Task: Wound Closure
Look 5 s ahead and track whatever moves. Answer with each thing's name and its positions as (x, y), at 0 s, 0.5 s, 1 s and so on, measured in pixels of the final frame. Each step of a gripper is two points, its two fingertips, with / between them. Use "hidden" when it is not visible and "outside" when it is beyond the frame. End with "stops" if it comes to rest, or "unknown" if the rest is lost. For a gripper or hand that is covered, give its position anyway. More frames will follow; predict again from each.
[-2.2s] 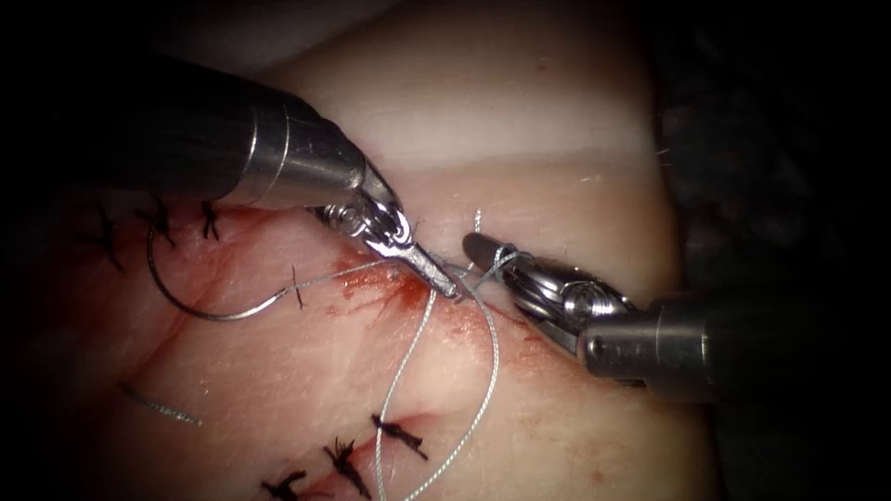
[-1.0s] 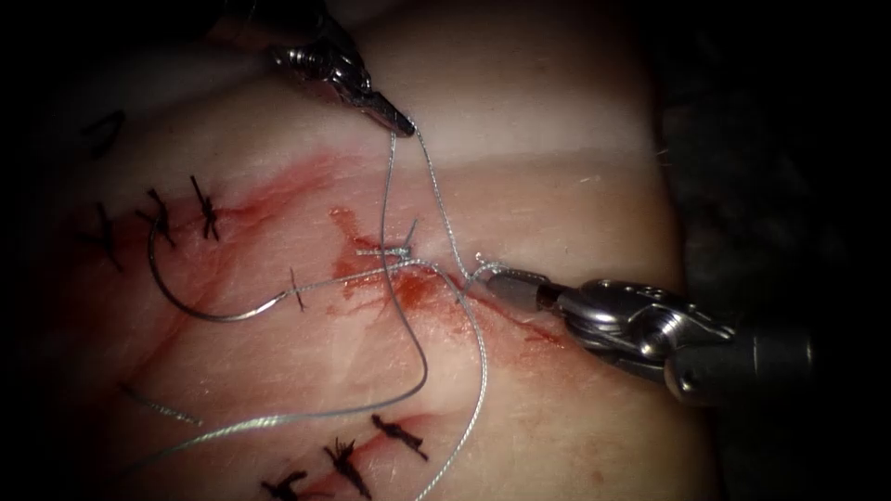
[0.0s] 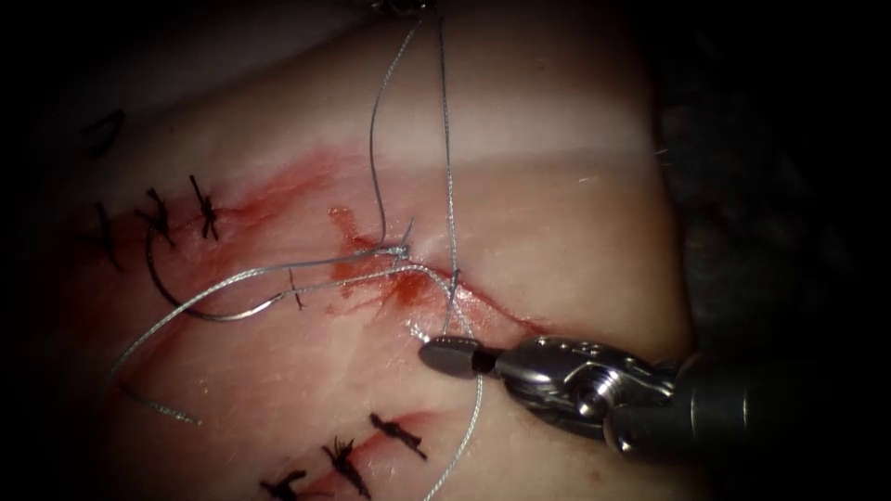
pale blue suture thread: (359, 271) (360, 276) (362, 280) (363, 283) (366, 285) (388, 306) (415, 327) (429, 333) (438, 338) (440, 341) (430, 355)
left gripper: (437, 10)/(432, 13) (464, 18)/(459, 23) (476, 30)/(471, 34) (483, 35)/(477, 39) (479, 48)/(473, 52) (463, 91)/(457, 95) (461, 142)/(456, 147) (473, 187)/(469, 193) (479, 231)/(474, 237) (475, 273)/(469, 278) (450, 302)/(444, 308)
right gripper: (420, 355)/(425, 347) (418, 367)/(422, 359) (417, 380)/(421, 372) (416, 385)/(420, 377) (415, 413)/(428, 388) (439, 410)/(464, 356) (457, 307)/(475, 266) (441, 212)/(451, 194) (430, 164)/(434, 160) (426, 188)/(430, 184) (420, 191)/(423, 185)

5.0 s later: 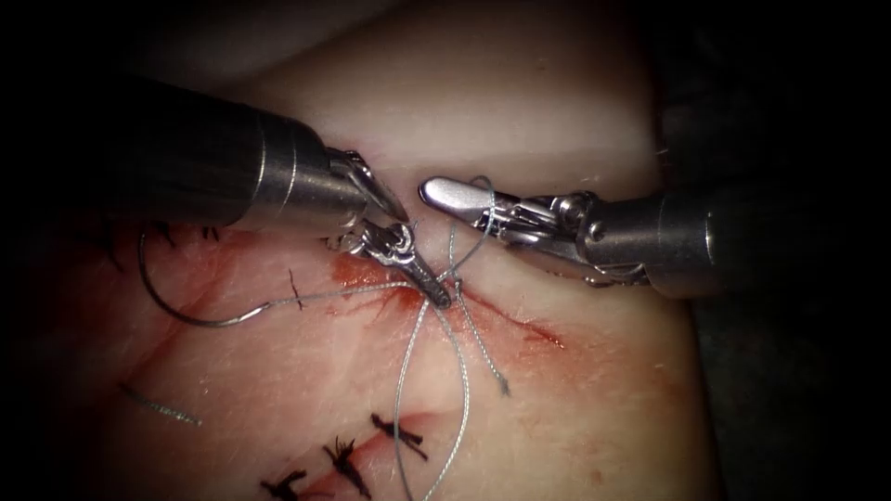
pale blue suture thread: (430, 355) (428, 360) (424, 367) (426, 370) (430, 371) (431, 372) (431, 372) (430, 373) (429, 375) (426, 377) (399, 373)
left gripper: (450, 302)/(444, 308) (451, 304)/(445, 309) (451, 304)/(445, 308) (456, 302)/(451, 306) (463, 300)/(457, 304) (466, 301)/(460, 305) (465, 304)/(459, 308) (464, 308)/(458, 312) (460, 309)/(454, 314) (452, 323)/(446, 329) (425, 387)/(418, 392)
right gripper: (420, 191)/(423, 185) (415, 246)/(419, 241) (414, 303)/(417, 298) (437, 330)/(441, 325) (467, 349)/(472, 345) (483, 361)/(489, 358) (480, 362)/(486, 360) (476, 363)/(483, 362) (481, 368)/(488, 366) (482, 356)/(489, 355) (473, 284)/(480, 286)

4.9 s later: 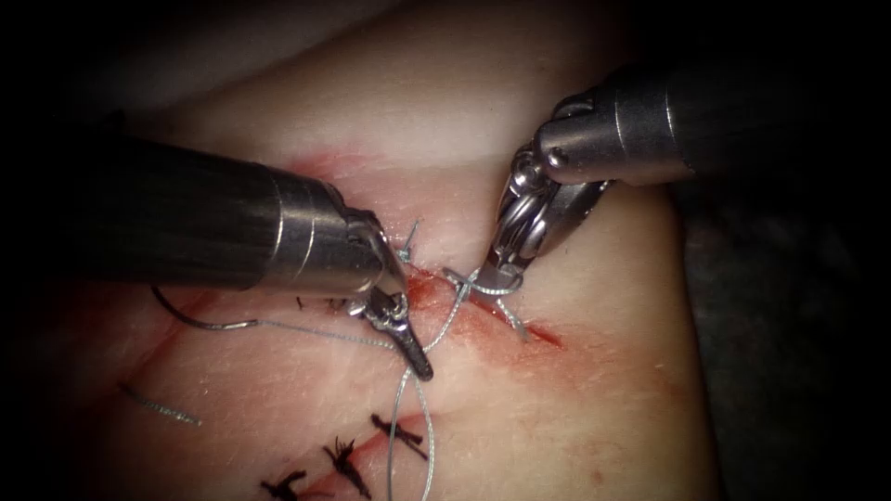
curved suture needle: (184, 298) (181, 292) (183, 275) (186, 269) stops
pale blue suture thread: (415, 381) (334, 341) (399, 373) (425, 387) (422, 391) (425, 391) (425, 387) (385, 364) (375, 353) (380, 351) (382, 349)
left gripper: (432, 374)/(425, 380) (398, 438)/(391, 443) (393, 483)/(386, 484) (395, 499)/(388, 499) (401, 499)/(394, 499) (397, 499)/(390, 499) (400, 499)/(393, 499) (375, 377)/(368, 380) (385, 315)/(378, 320) (403, 297)/(396, 301) (410, 279)/(404, 283)
right gripper: (473, 292)/(480, 294) (472, 250)/(477, 253) (482, 235)/(488, 237) (480, 229)/(487, 233) (476, 238)/(483, 241) (489, 235)/(496, 239) (494, 221)/(491, 209) (510, 186)/(527, 139) (468, 193)/(481, 164) (428, 215)/(432, 206) (414, 229)/(419, 218)

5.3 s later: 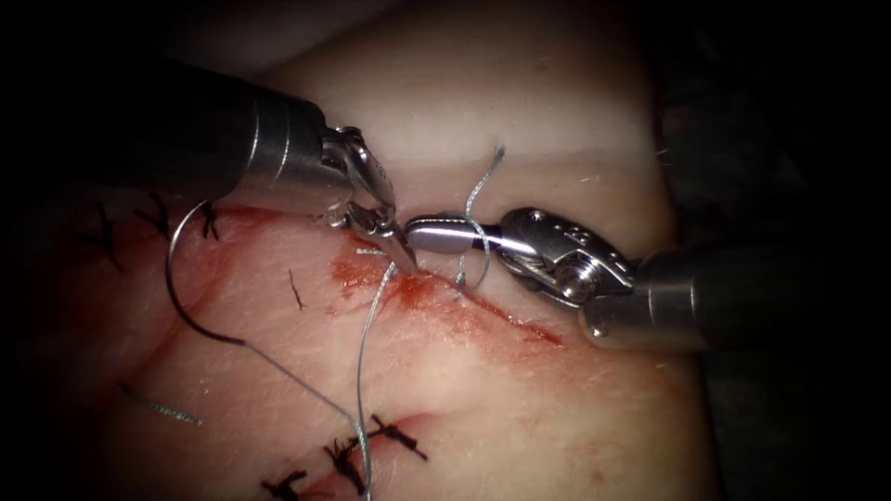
left gripper: (415, 269)/(409, 273) (429, 304)/(423, 310) (436, 321)/(430, 327) (438, 326)/(432, 330) (445, 324)/(438, 328) (454, 316)/(447, 320) (452, 317)/(445, 321) (451, 335)/(444, 340) (452, 347)/(445, 352) stops
right gripper: (406, 237)/(411, 225) (410, 225)/(416, 217) (423, 218)/(429, 212) (441, 216)/(448, 210) (445, 218)/(468, 210) (430, 222)/(484, 212) (423, 216)/(474, 207) (427, 227)/(445, 220) (427, 232)/(434, 225) (420, 230)/(432, 221) (410, 227)/(428, 215)

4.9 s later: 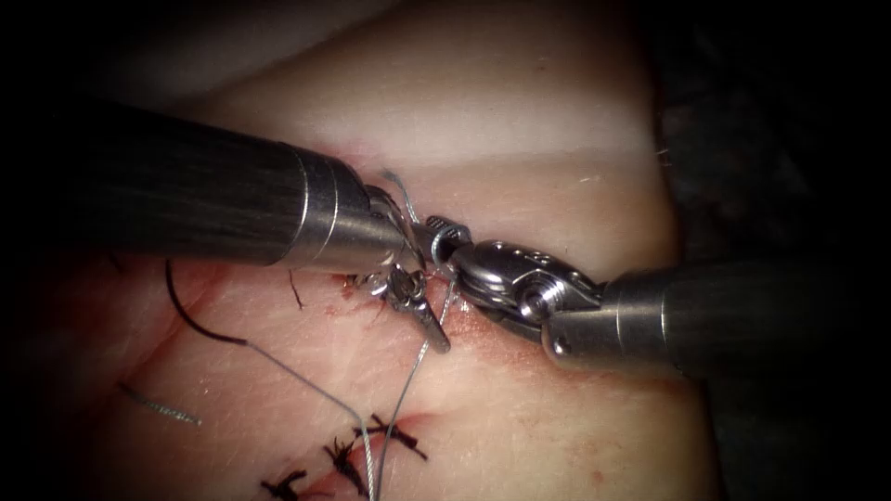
pale blue suture thread: (377, 362) (374, 359) (374, 359) (376, 354) (355, 342) (343, 330) (345, 317) (347, 307) (348, 311) stops
left gripper: (450, 348)/(443, 352) (450, 348)/(443, 352) (445, 348)/(439, 352) (401, 280)/(395, 284) (431, 195)/(427, 200) (455, 140)/(451, 144) (469, 127)/(463, 131) (480, 116)/(473, 121) (481, 114)/(474, 118) stops
right gripper: (414, 228)/(430, 217) (397, 223)/(419, 206) (398, 216)/(405, 209) (469, 249)/(475, 242) (463, 300)/(468, 292) (454, 335)/(458, 326) (439, 347)/(443, 336) (426, 358)/(432, 342) (421, 366)/(432, 332) (416, 375)/(432, 322) (413, 371)/(434, 307)

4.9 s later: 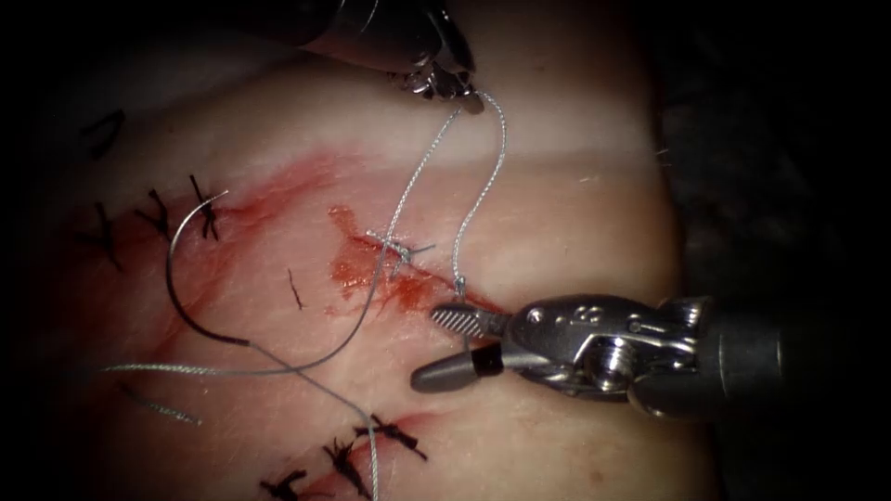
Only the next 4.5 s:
pale blue suture thread: (351, 317) (348, 318) (344, 319) (345, 318) (347, 317) (349, 310) (336, 304) (296, 318) (297, 335) (359, 359)
left gripper: (482, 109)/(475, 113) (465, 109)/(458, 113) (447, 110)/(442, 114) (450, 108)/(445, 112) (456, 105)/(450, 109) (458, 103)/(452, 108) (422, 115)/(416, 121) (328, 146)/(322, 150) (314, 158)/(301, 197) (420, 141)/(389, 269)
right gripper: (412, 381)/(432, 315) (418, 328)/(443, 275) (425, 274)/(454, 235) (408, 253)/(438, 217) (388, 245)/(420, 210) (382, 241)/(404, 216) (402, 230)/(412, 215) (444, 214)/(464, 186) (482, 196)/(507, 161) (514, 175)/(537, 142)

